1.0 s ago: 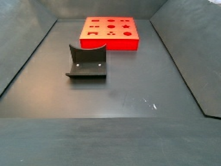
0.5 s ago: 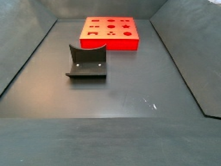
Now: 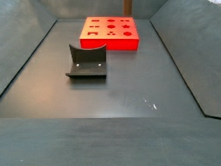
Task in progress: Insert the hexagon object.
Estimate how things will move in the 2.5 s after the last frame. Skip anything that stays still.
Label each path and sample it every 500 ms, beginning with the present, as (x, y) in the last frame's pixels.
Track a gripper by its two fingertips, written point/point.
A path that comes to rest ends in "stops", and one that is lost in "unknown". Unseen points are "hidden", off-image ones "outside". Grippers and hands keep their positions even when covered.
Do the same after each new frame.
brown hexagonal peg: (128, 1) (133, 12) (135, 13) (130, 20) (129, 21) (127, 23)
robot gripper: outside (127, 7)/(138, 8) (130, 8)/(141, 9) (125, 16)/(136, 17) (124, 17)/(135, 19) (123, 18)/(133, 21)

